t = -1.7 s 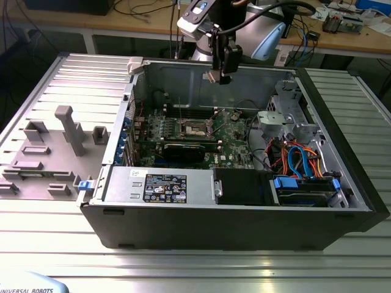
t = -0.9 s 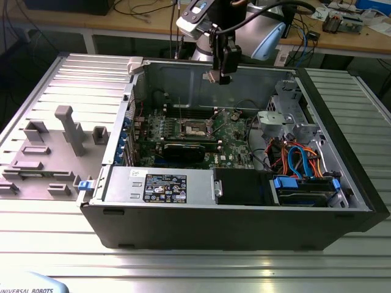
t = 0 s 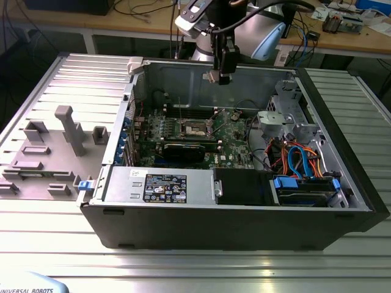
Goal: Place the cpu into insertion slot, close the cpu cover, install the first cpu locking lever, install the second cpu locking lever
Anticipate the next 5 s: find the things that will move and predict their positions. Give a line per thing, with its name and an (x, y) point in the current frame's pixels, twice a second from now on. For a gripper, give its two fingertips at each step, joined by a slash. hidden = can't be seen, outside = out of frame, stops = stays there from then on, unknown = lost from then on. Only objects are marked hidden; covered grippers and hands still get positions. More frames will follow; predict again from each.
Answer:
gripper: (222, 84)/(218, 72) (222, 85)/(219, 73) (221, 85)/(218, 74) (219, 87)/(218, 75) (219, 88)/(217, 76) (219, 89)/(217, 77) stops

